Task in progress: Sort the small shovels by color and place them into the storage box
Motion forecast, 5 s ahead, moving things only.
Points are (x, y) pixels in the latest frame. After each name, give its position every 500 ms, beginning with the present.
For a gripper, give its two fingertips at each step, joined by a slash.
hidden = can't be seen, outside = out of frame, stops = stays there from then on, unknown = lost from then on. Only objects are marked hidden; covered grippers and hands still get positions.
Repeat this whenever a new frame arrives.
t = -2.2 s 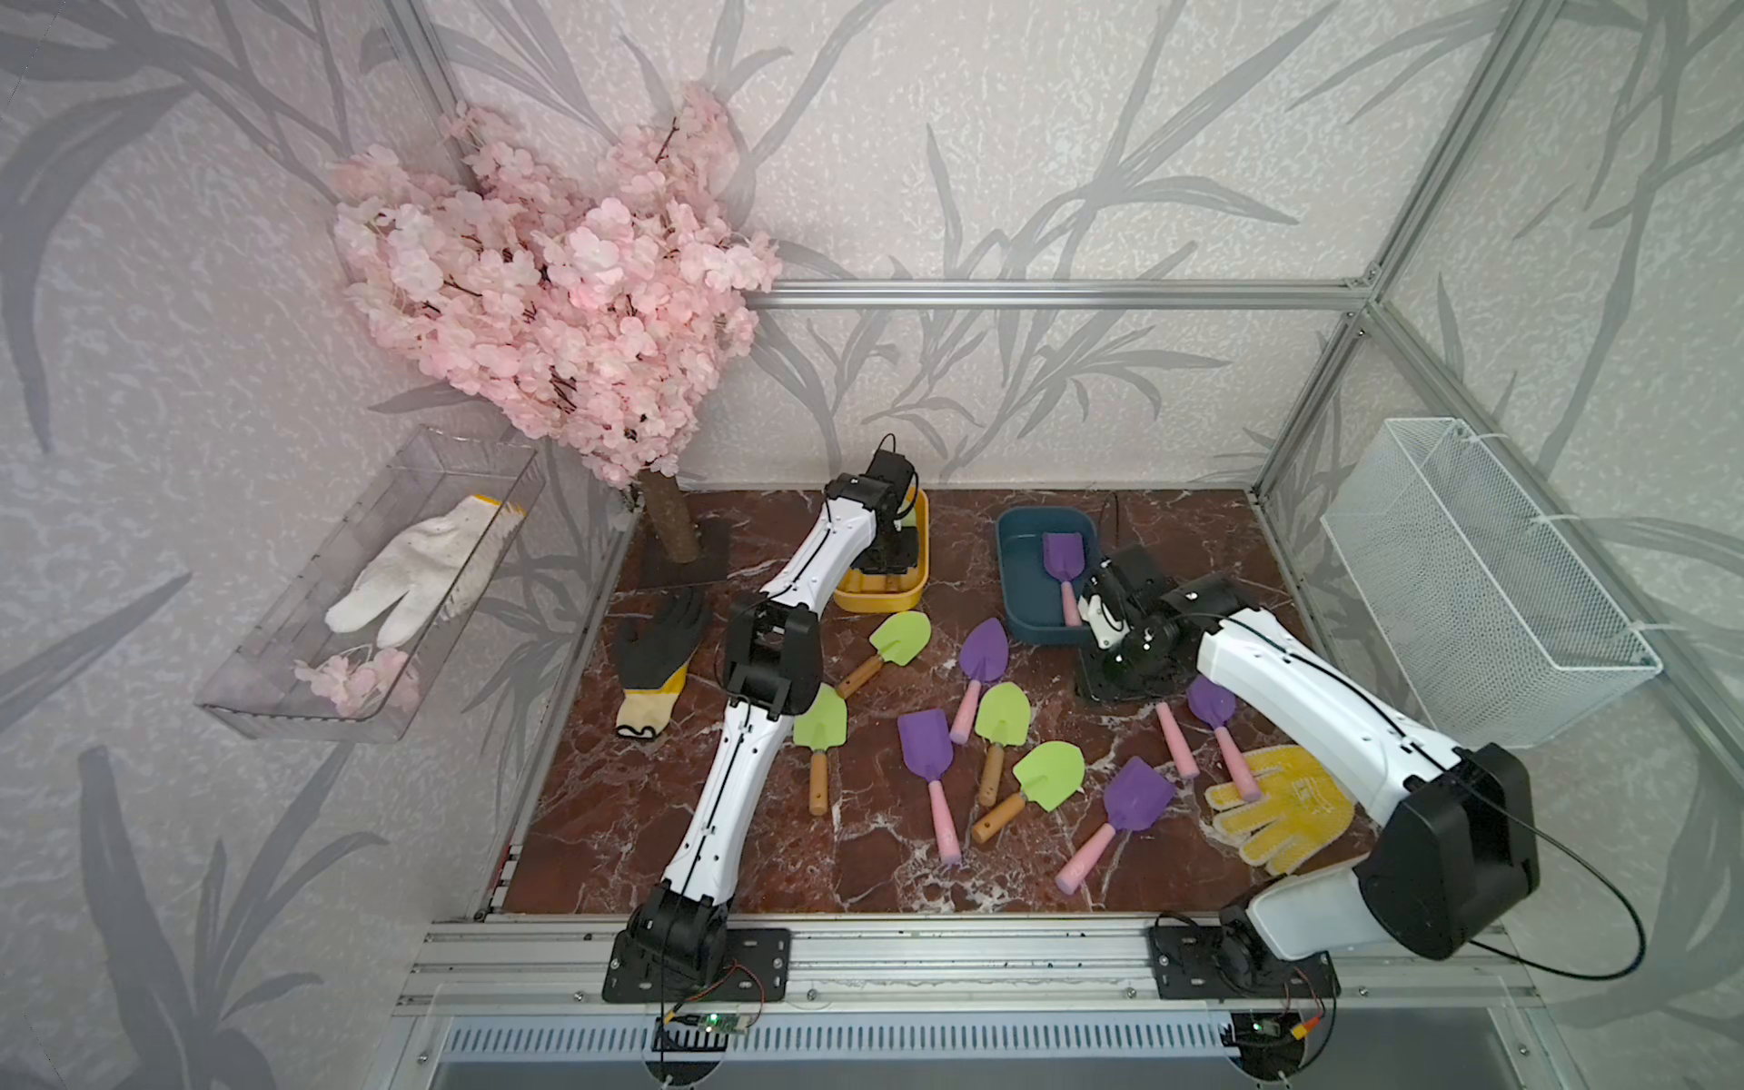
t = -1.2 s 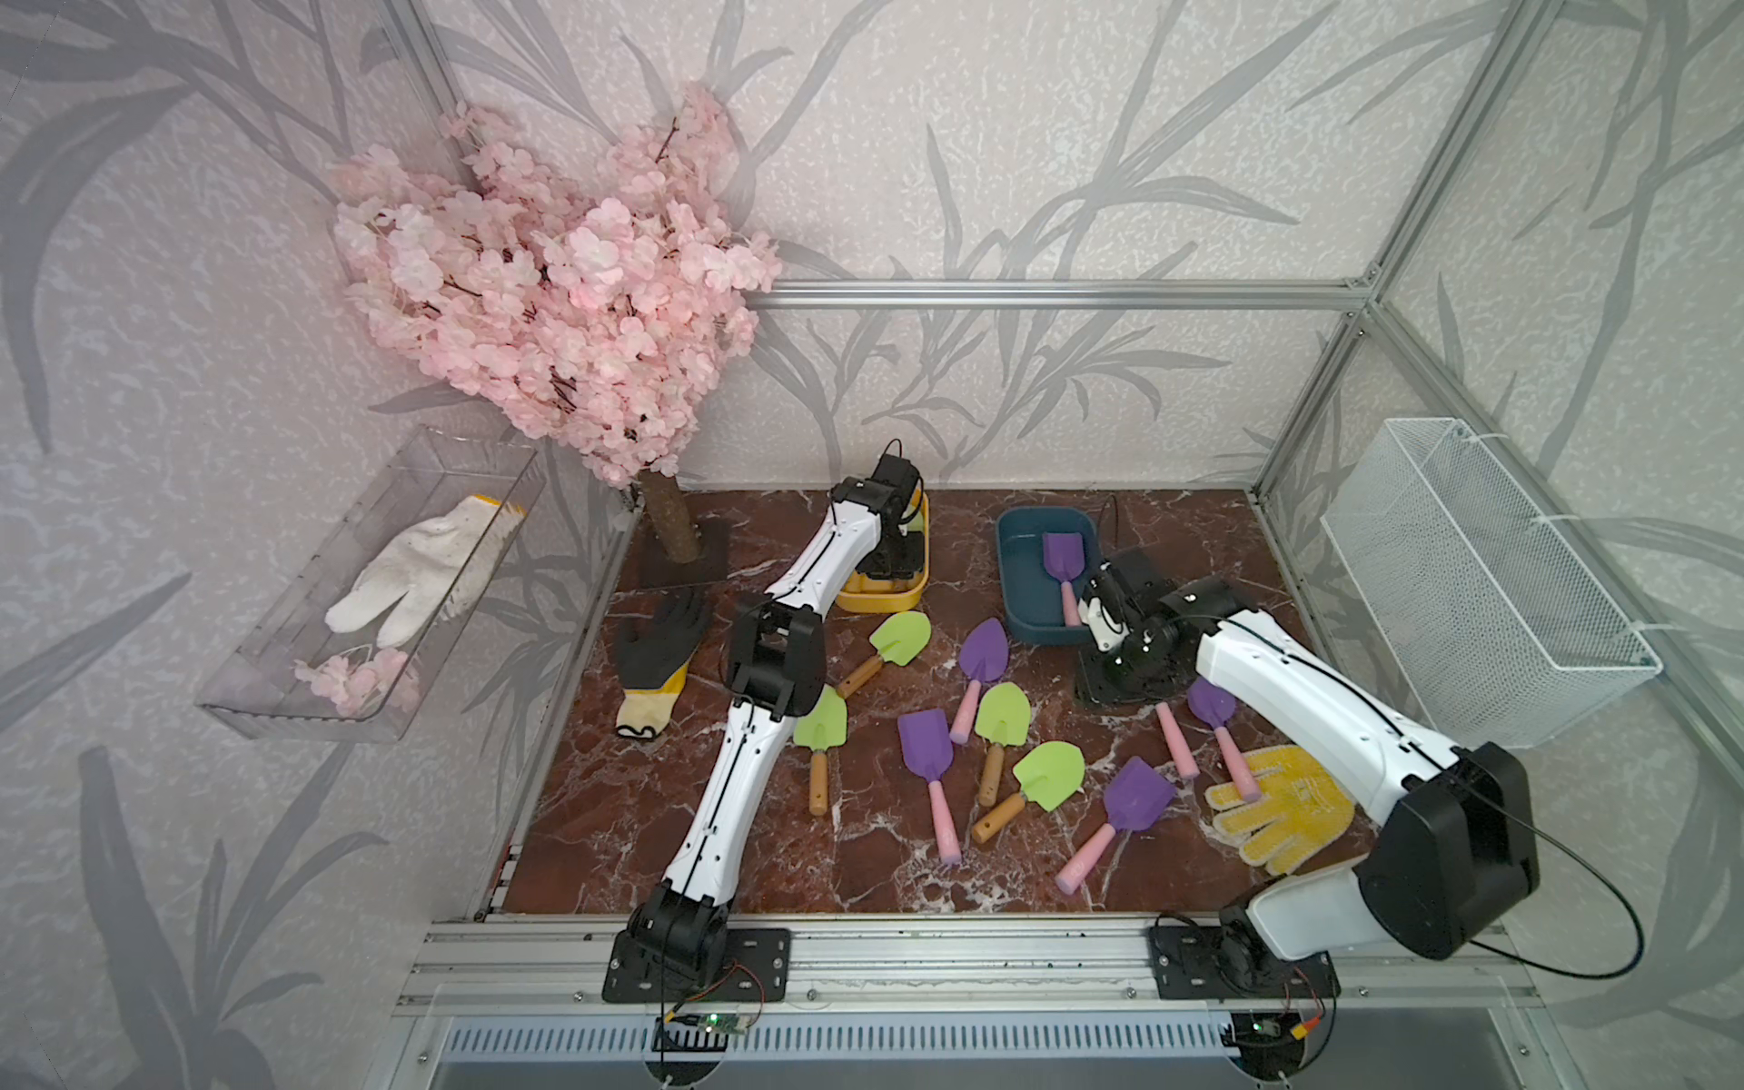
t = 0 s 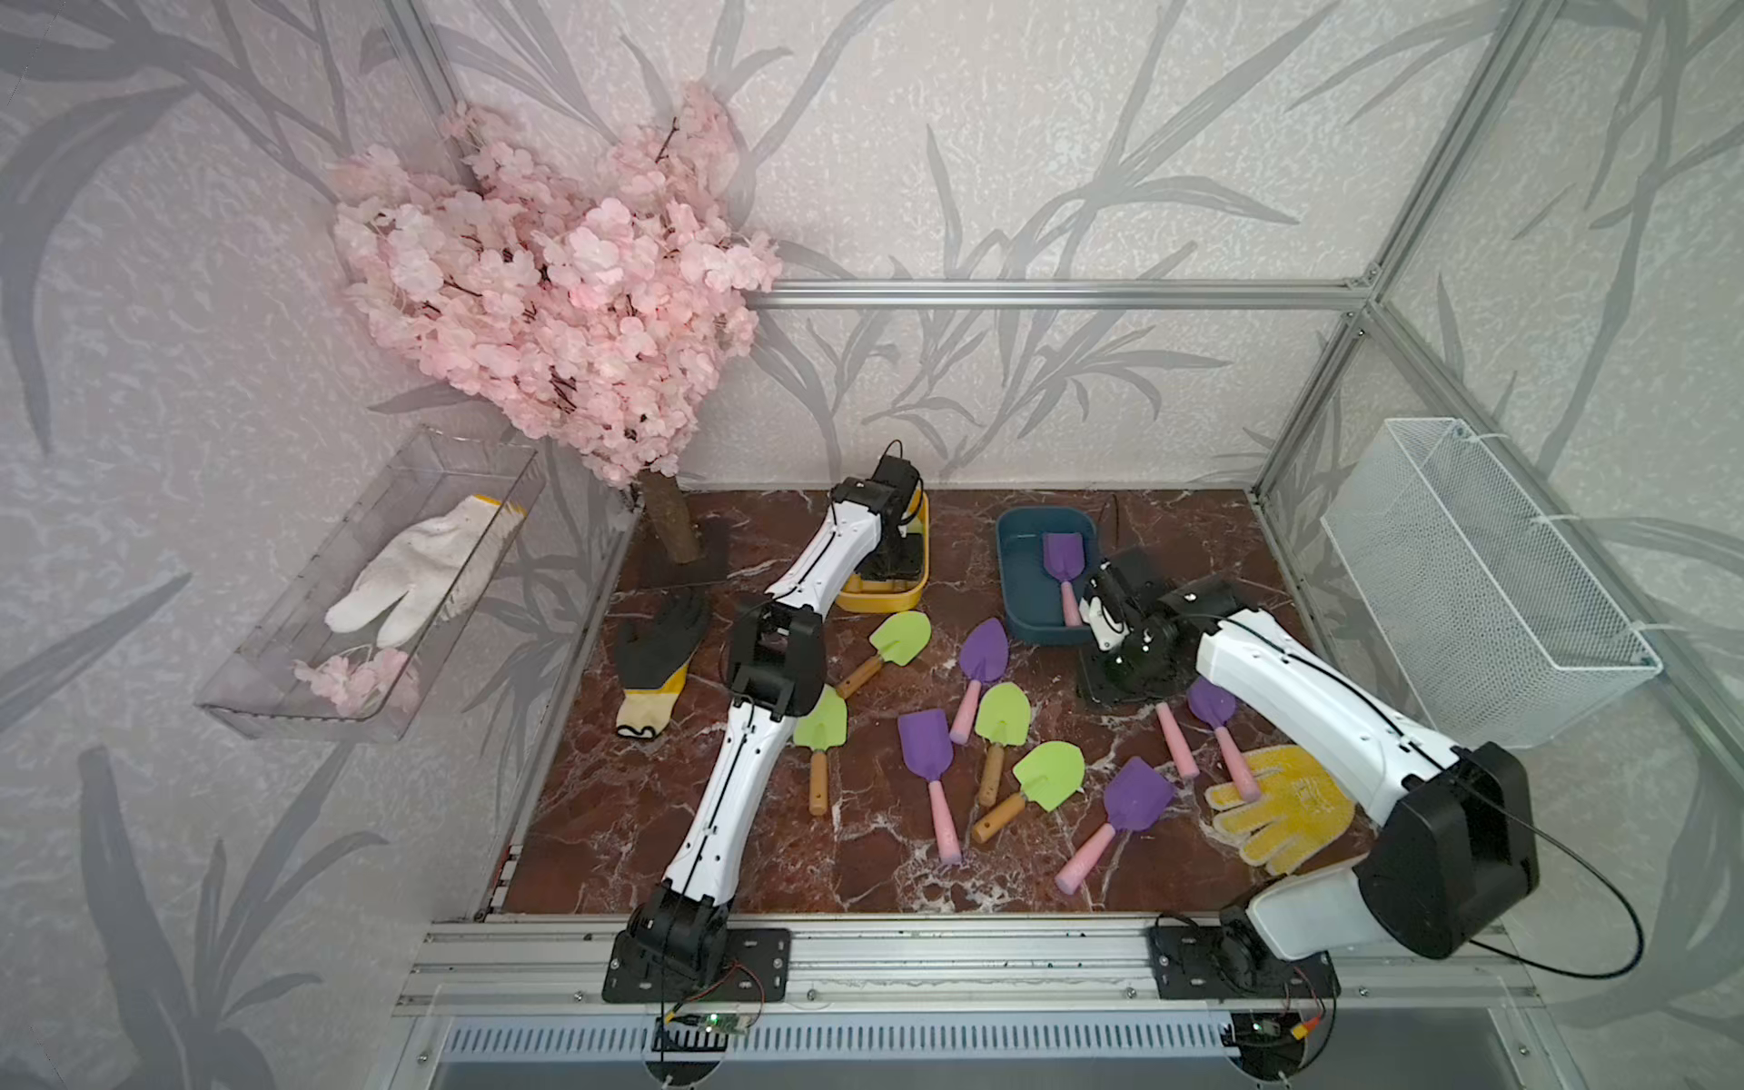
robot's left gripper: (888, 576)/(914, 576) (882, 535)/(920, 537) (869, 539)/(915, 544) (845, 621)/(894, 623) (820, 671)/(870, 669) (813, 685)/(864, 681) stops
robot's right gripper: (1077, 697)/(1113, 693) (1089, 685)/(1128, 682) (1144, 708)/(1187, 714) (1162, 720)/(1203, 732) (1162, 726)/(1200, 739) (1160, 728)/(1199, 742) (1157, 735)/(1195, 748) (1155, 739)/(1190, 750) (1156, 738)/(1183, 747) stops

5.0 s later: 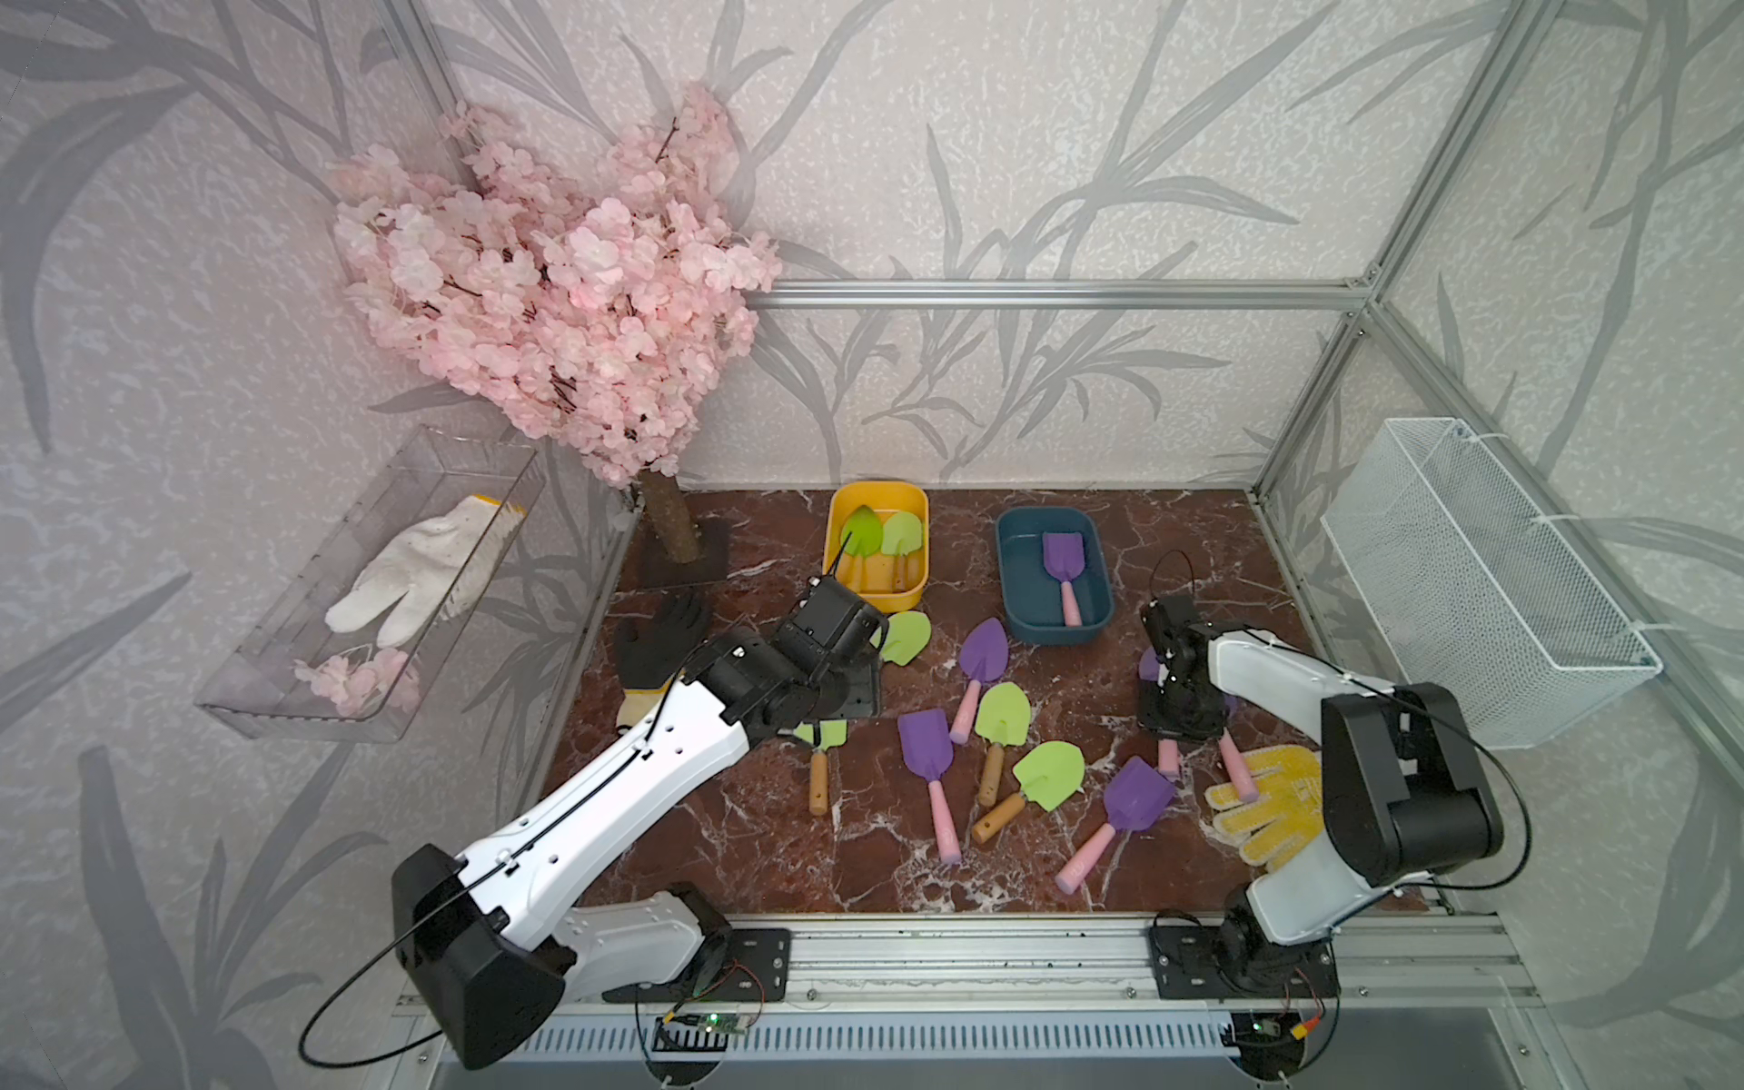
purple pointed shovel with pink handle: (1164, 708) (1153, 687) (1151, 619) (1116, 564) (1070, 552) (1040, 554) (1031, 562) stops
robot's right gripper: (1156, 735)/(1174, 738) (1147, 715)/(1165, 717) (1151, 654)/(1169, 657) (1108, 598)/(1125, 600) (1055, 578)/(1071, 579) (1033, 580)/(1049, 581) (1027, 592)/(1042, 593) (1022, 604)/(1036, 605) stops

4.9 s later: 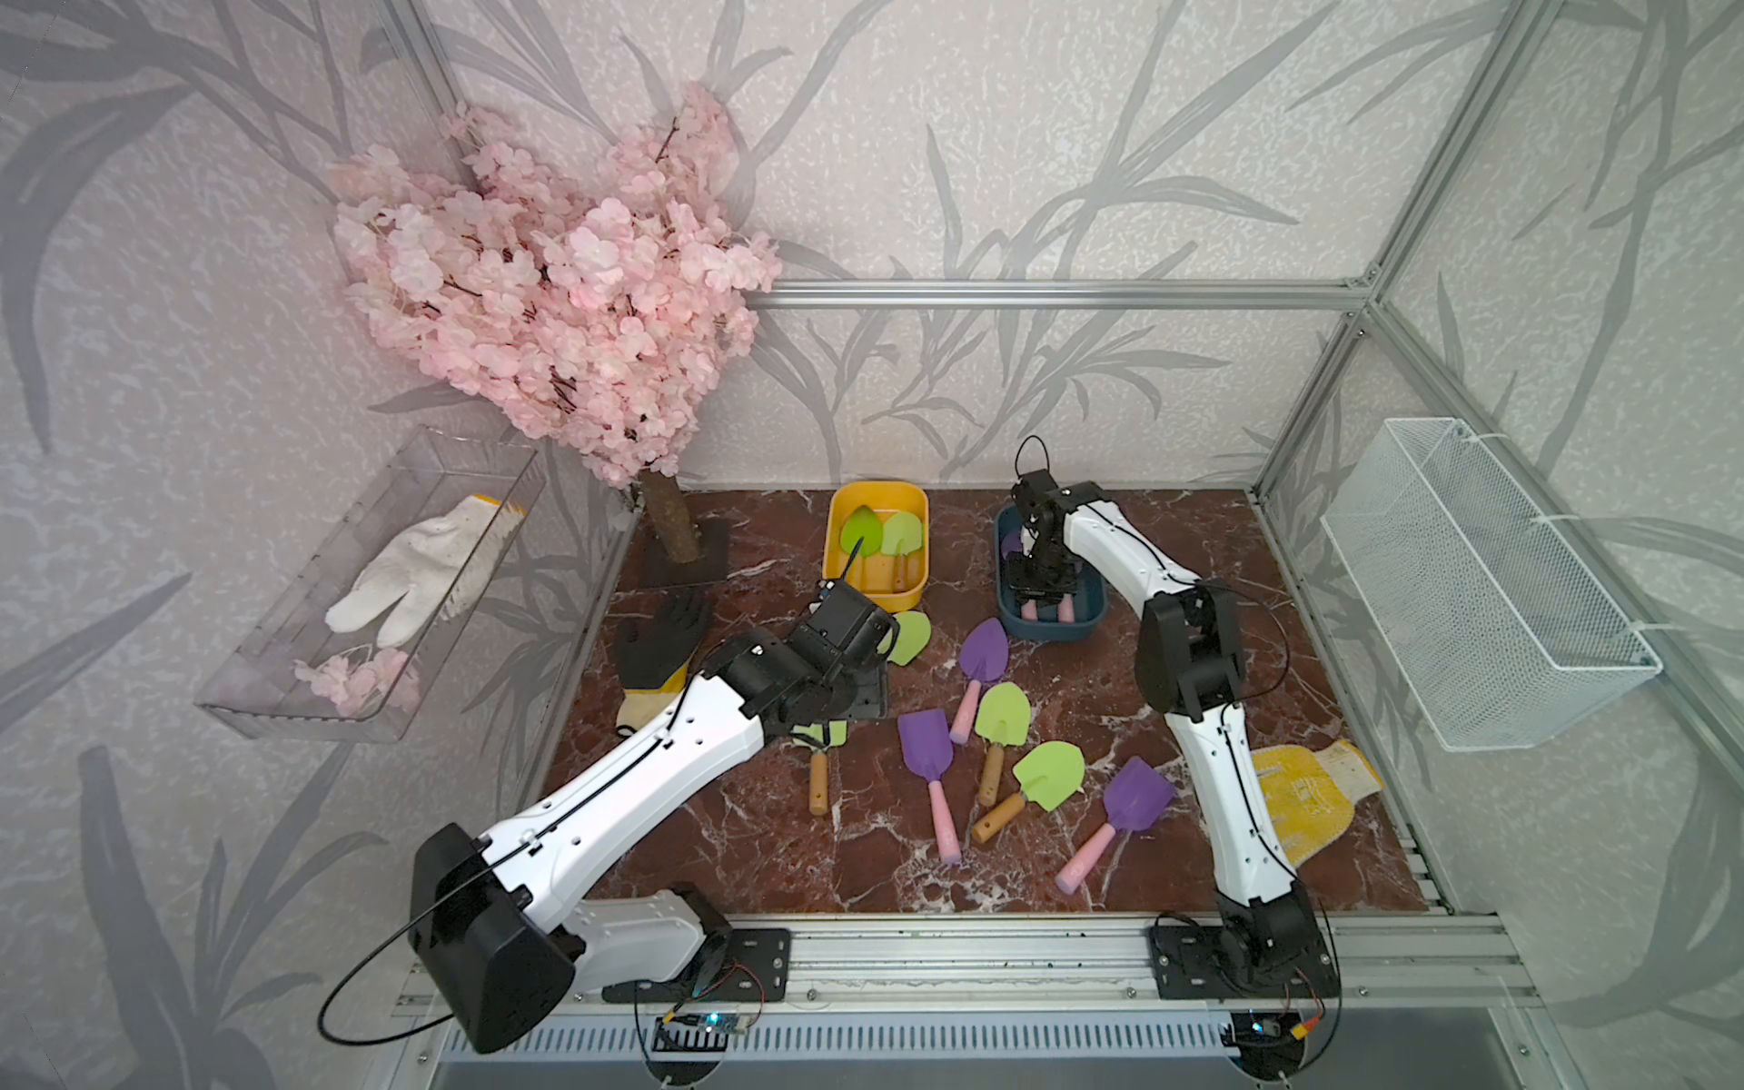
robot's left gripper: (826, 691)/(878, 687) (826, 691)/(878, 687) (827, 689)/(879, 686) (826, 685)/(878, 680) (825, 689)/(877, 685) (848, 706)/(899, 706) (942, 747)/(982, 754) (969, 780)/(1008, 790) stops
robot's right gripper: (1017, 602)/(1032, 604) (1017, 602)/(1035, 603) (1013, 590)/(1037, 592) (1019, 571)/(1046, 573) (1091, 571)/(1125, 577) (1131, 670)/(1168, 679) (1146, 691)/(1183, 702) stops

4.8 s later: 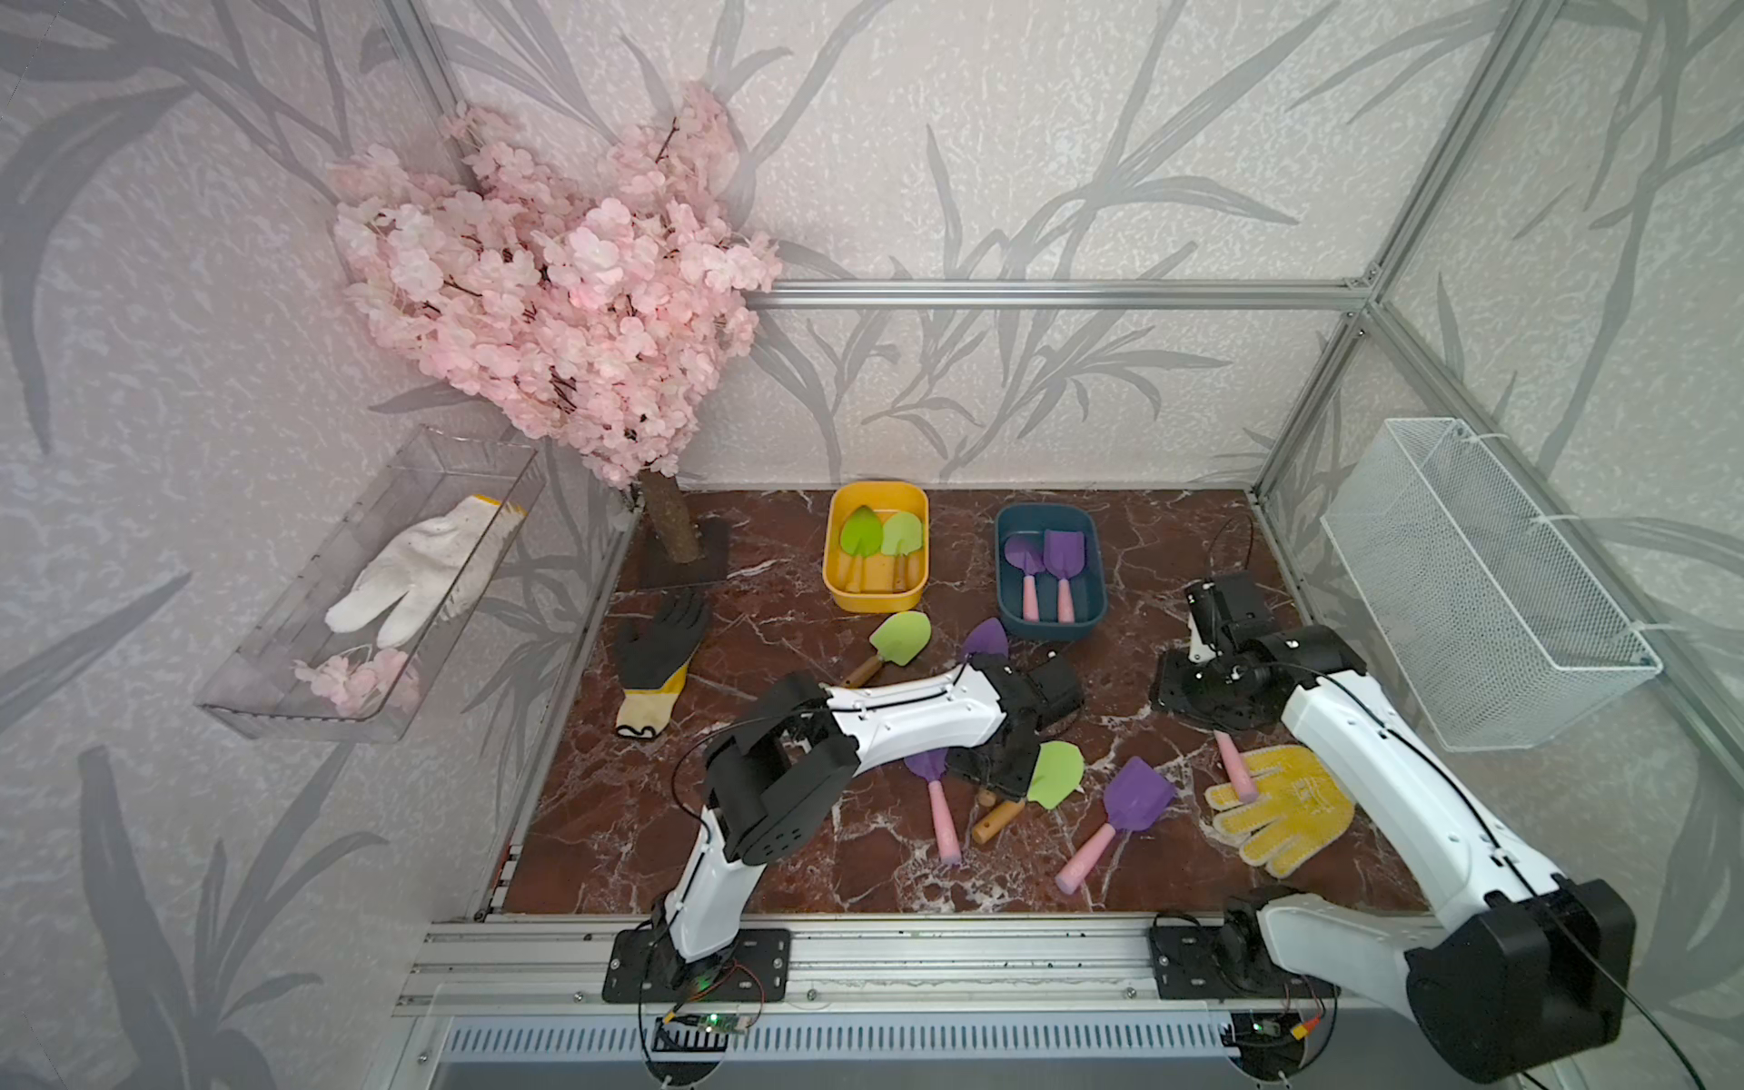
green shovel with wooden handle: (1000, 738) (1000, 738) (1003, 733) (1021, 724) (1040, 715) (939, 599) (868, 495) (869, 491) (875, 521) (877, 545) (880, 550)
robot's left gripper: (973, 777)/(1004, 789) (973, 776)/(995, 784) (979, 772)/(994, 778) (983, 768)/(998, 774) (1004, 752)/(1020, 758) (929, 644)/(945, 645) (855, 537)/(871, 535) (869, 522)/(882, 521) (875, 546)/(888, 544) (875, 568)/(887, 567) (876, 576)/(888, 575)
robot's right gripper: (1153, 695)/(1190, 707) (1151, 694)/(1189, 706) (1151, 694)/(1188, 707) (1149, 693)/(1187, 706) (1148, 693)/(1185, 705) (1134, 687)/(1169, 700) (1120, 690)/(1154, 705) (1112, 694)/(1146, 708) stops

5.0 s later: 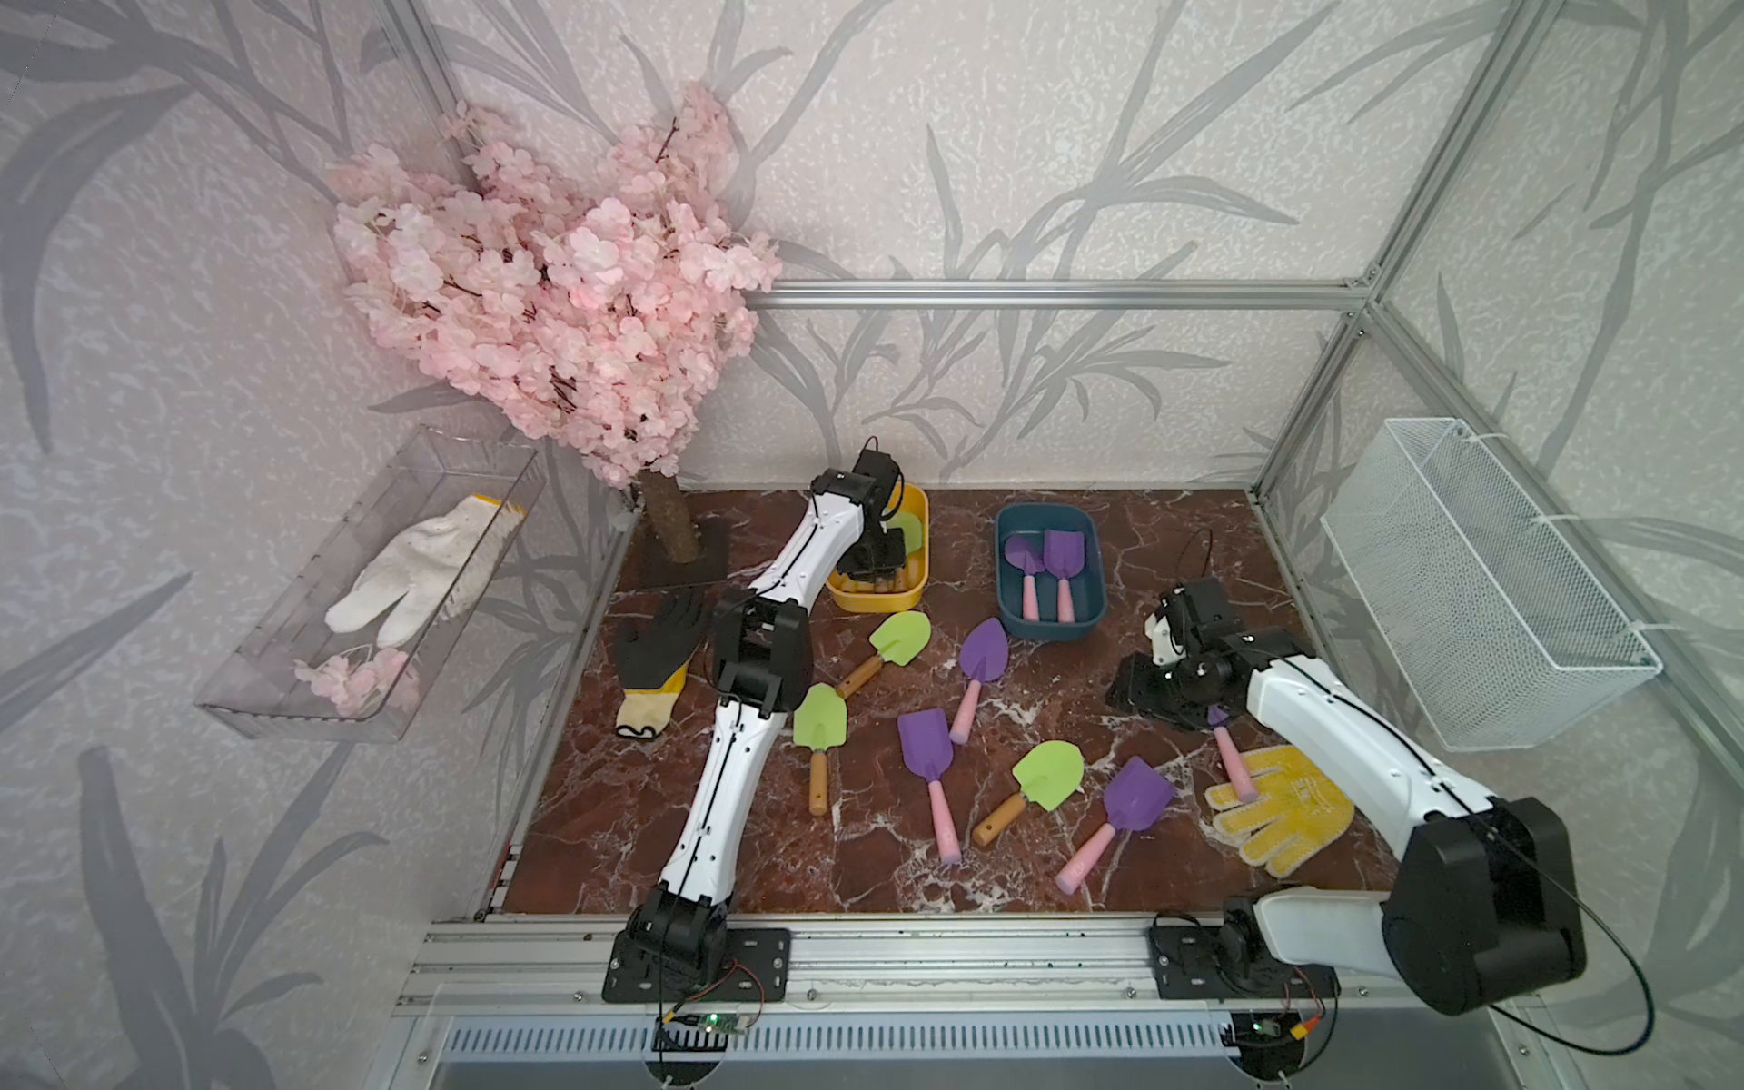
robot's left gripper: (876, 576)/(888, 575) (876, 578)/(888, 576) (874, 578)/(889, 576) (872, 576)/(892, 574) (872, 543)/(896, 541) (846, 563)/(880, 561) (817, 644)/(854, 639) (802, 691)/(841, 685) stops
robot's right gripper: (1107, 699)/(1142, 712) (1107, 699)/(1142, 712) (1107, 699)/(1142, 712) (1107, 699)/(1142, 712) (1107, 696)/(1142, 709) (1100, 710)/(1135, 723) (1111, 785)/(1152, 807) (1094, 843)/(1140, 868) (1062, 849)/(1104, 876) (1066, 867)/(1091, 885) (1087, 863)/(1106, 876)

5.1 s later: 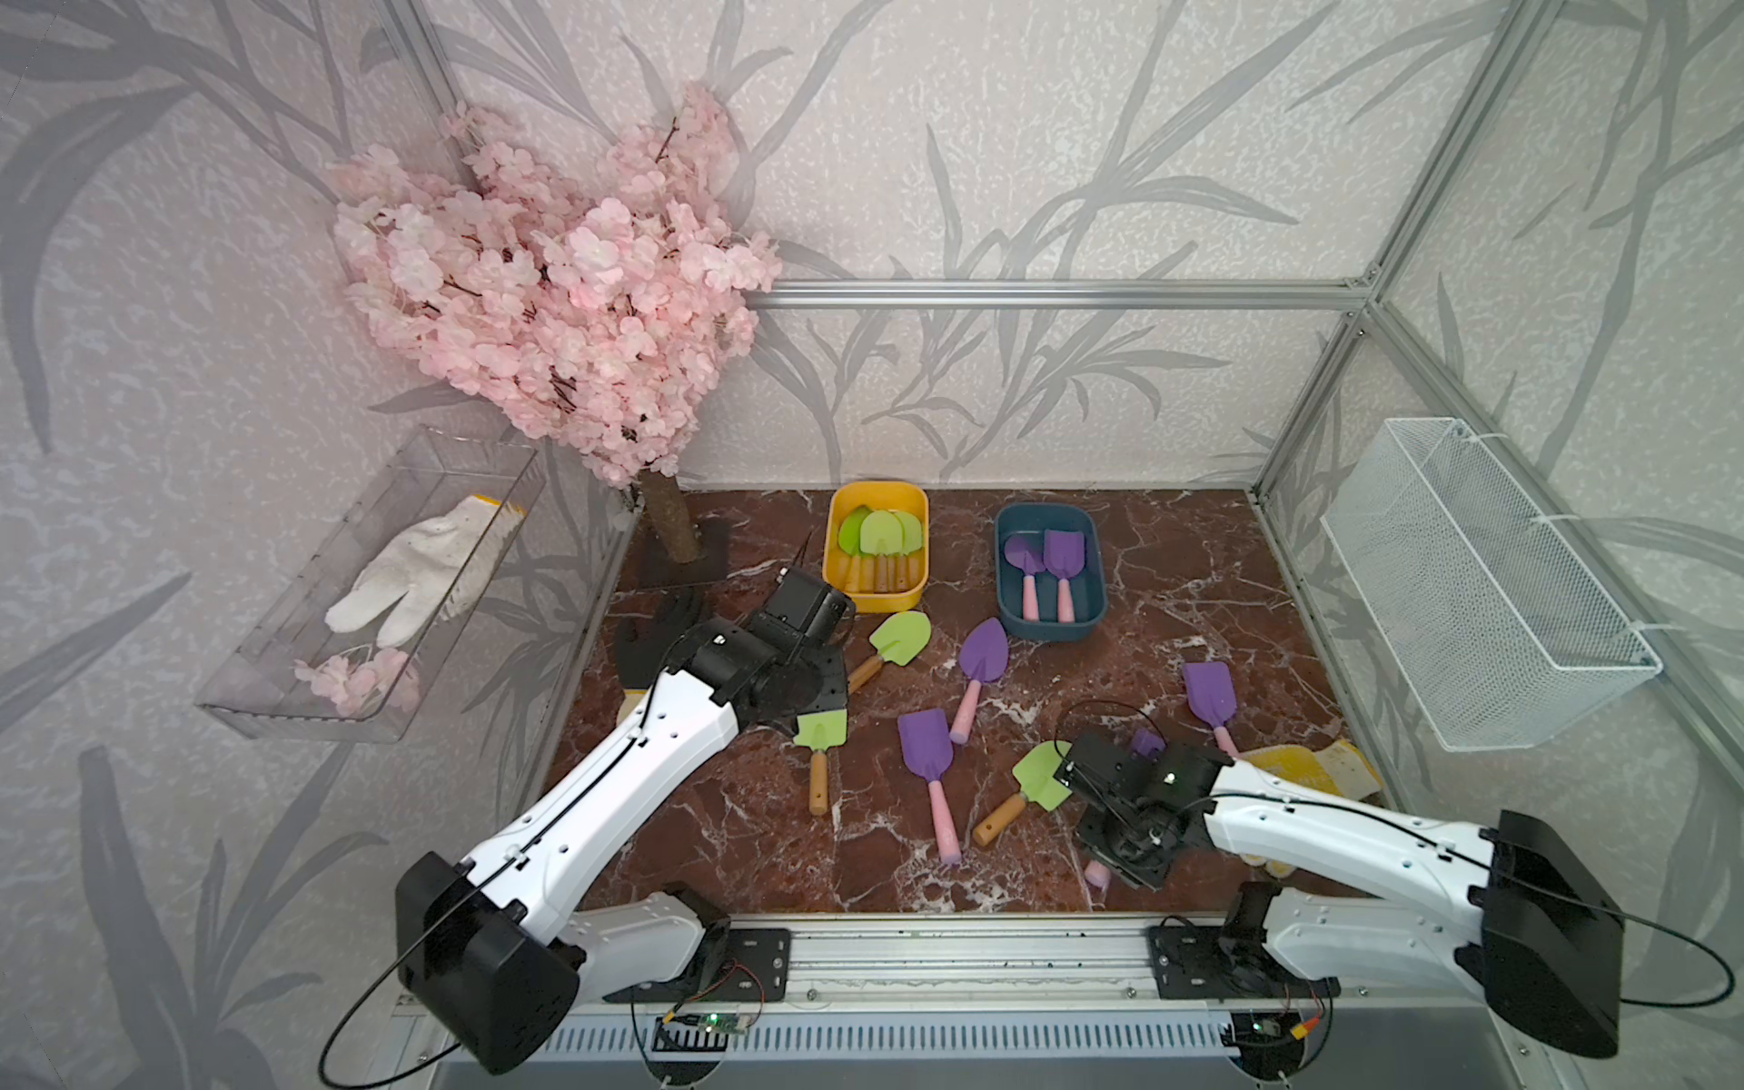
purple square shovel with pink handle: (1128, 804) (1155, 657) (1107, 594) (1064, 538) (1062, 545) (1061, 555) (1059, 562) stops
robot's right gripper: (1094, 852)/(1113, 866) (1121, 710)/(1142, 718) (1080, 610)/(1099, 611) (1057, 582)/(1073, 584) (1052, 589)/(1068, 591) (1054, 601)/(1070, 603) (1050, 601)/(1066, 602) stops

